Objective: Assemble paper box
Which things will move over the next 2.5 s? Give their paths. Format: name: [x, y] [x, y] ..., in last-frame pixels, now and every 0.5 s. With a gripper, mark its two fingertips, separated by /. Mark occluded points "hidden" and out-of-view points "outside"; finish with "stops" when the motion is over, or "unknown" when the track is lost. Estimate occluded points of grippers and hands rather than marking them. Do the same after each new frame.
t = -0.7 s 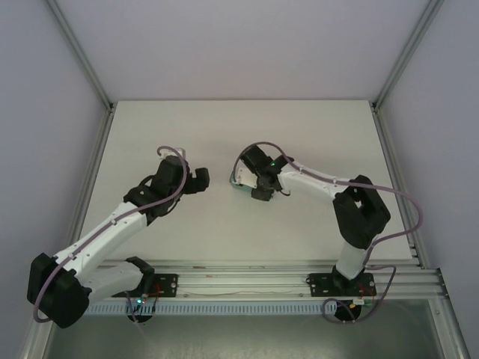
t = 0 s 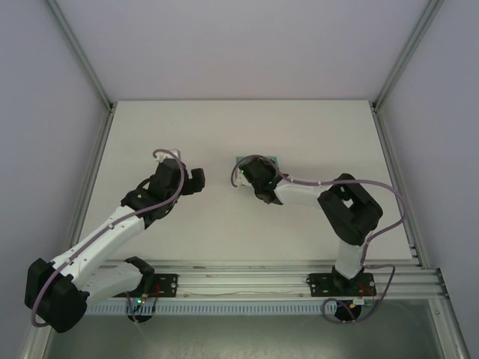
robot's left gripper: [170, 175]/[198, 172] [170, 175]/[198, 173] [170, 175]/[197, 172] [132, 169]/[159, 160] [130, 175]/[156, 167] [136, 167]/[162, 163]
robot's right gripper: [262, 177]/[260, 165] [266, 191]/[263, 169] [265, 196]/[266, 170] [309, 149]/[339, 142] [325, 174]/[352, 176] [323, 169]/[349, 171]

